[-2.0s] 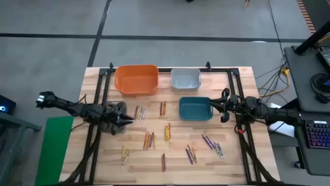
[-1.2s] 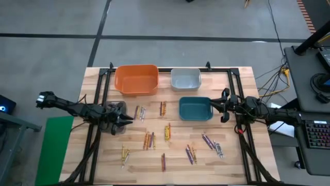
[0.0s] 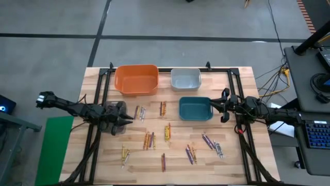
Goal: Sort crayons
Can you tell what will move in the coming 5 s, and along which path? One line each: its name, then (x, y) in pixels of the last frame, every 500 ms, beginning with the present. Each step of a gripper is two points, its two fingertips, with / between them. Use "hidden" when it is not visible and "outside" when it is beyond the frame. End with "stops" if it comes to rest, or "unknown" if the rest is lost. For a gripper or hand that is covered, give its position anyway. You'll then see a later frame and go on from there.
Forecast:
robot's left gripper: (133, 120)/(133, 122) (132, 111)/(132, 113) (129, 106)/(128, 109) (135, 107)/(134, 109) (144, 100)/(145, 103) (144, 100)/(145, 103) (146, 103)/(147, 106) (148, 103)/(149, 105) (149, 102)/(150, 104) stops
robot's right gripper: (207, 104)/(207, 102) (207, 104)/(207, 102) (207, 101)/(207, 100) (203, 102)/(204, 102) (216, 107)/(217, 106) (216, 108)/(218, 107) (214, 107)/(215, 106) (200, 106)/(201, 105) (205, 134)/(206, 132) (216, 151)/(218, 150) (208, 152)/(209, 151)

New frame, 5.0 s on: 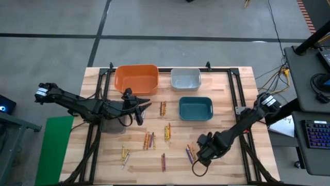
purple crayon: hidden hidden hidden hidden hidden hidden hidden hidden hidden (173, 120) (167, 83)
robot's left gripper: (150, 101)/(151, 103) (150, 101)/(151, 103) (150, 101)/(151, 103) (150, 101)/(151, 103) (150, 101)/(151, 103) (150, 101)/(151, 103) (150, 101)/(151, 103) (150, 101)/(151, 103) (150, 101)/(151, 103) (151, 98)/(152, 101) (146, 81)/(148, 84)
robot's right gripper: (208, 152)/(209, 151) (205, 144)/(207, 143) (204, 143)/(205, 141) (202, 141)/(205, 138) (202, 141)/(205, 138) (201, 141)/(203, 139) (200, 142)/(201, 141) (200, 142)/(200, 142) (188, 138)/(188, 138) (170, 121)/(170, 121) (163, 82)/(163, 82)

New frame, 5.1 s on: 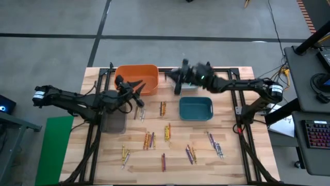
purple crayon: (166, 75) (171, 71) (183, 79) (184, 81) stops
robot's left gripper: (143, 81)/(145, 83) (134, 94)/(136, 97) (136, 97)/(137, 99) (139, 99)/(140, 101) (146, 109)/(147, 111) (148, 115)/(150, 116) (145, 113)/(146, 114) (145, 116)/(146, 116) (144, 112)/(146, 113) stops
robot's right gripper: (165, 71)/(165, 71) (170, 69)/(170, 69) (187, 72)/(187, 72) (186, 73)/(188, 72) (182, 76)/(185, 73) (180, 87)/(182, 84) (179, 89)/(181, 86) stops

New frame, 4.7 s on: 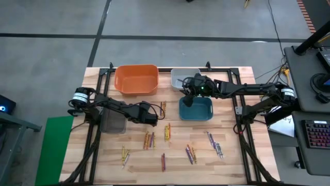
robot's left gripper: (143, 112)/(146, 113) (144, 112)/(146, 113) (144, 112)/(146, 113) (144, 113)/(146, 114) (145, 113)/(146, 114) (147, 114)/(147, 114) (139, 108)/(139, 108) (117, 111)/(117, 111) (111, 113)/(112, 113) (117, 108)/(119, 109) (140, 97)/(141, 99)
robot's right gripper: (180, 90)/(182, 87) (180, 90)/(182, 87) (180, 90)/(182, 87) (180, 90)/(182, 87) (180, 90)/(182, 87) (180, 90)/(182, 87) (183, 90)/(184, 86) (183, 96)/(184, 92) (184, 105)/(185, 102) (189, 127)/(190, 123) (196, 150)/(198, 147)

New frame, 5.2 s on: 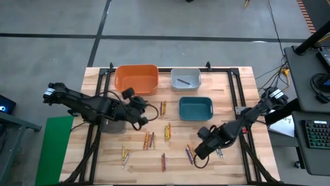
gray crayon: hidden hidden hidden hidden hidden hidden hidden hidden hidden (164, 132) (152, 127)
robot's left gripper: (149, 103)/(150, 104) (161, 121)/(161, 123) (159, 113)/(159, 115) (158, 111)/(158, 113) (158, 111)/(158, 113) (158, 111)/(158, 113) (158, 111)/(159, 113) (159, 111)/(159, 112) (157, 109)/(157, 111) (146, 107)/(146, 109) (140, 116)/(140, 118)
robot's right gripper: (203, 149)/(206, 146) (211, 138)/(214, 135) (208, 133)/(211, 131) (207, 133)/(210, 130) (206, 134)/(209, 132) (204, 135)/(207, 133) (202, 135)/(205, 134) (201, 135)/(203, 134) (197, 134)/(197, 134) (174, 133)/(174, 133) (150, 127)/(150, 127)

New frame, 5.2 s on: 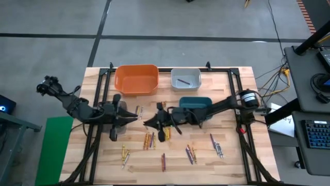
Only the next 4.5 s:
gray crayon: (144, 125) (129, 120) hidden hidden hidden hidden (119, 130) stops
robot's left gripper: (137, 117)/(137, 119) (136, 116)/(136, 118) (136, 113)/(136, 115) (136, 112)/(136, 114) (136, 113)/(136, 115) (136, 113)/(136, 115) (139, 113)/(139, 115) (152, 117)/(153, 119) (148, 113)/(149, 114) (143, 111)/(144, 112)
robot's right gripper: (143, 122)/(143, 122) (123, 116)/(123, 116) (114, 111)/(114, 111) (115, 112)/(115, 112) (117, 114)/(117, 113) (120, 114)/(120, 111) (162, 112)/(161, 110) (189, 111)/(189, 109) (194, 109)/(194, 107) (192, 110)/(192, 109)

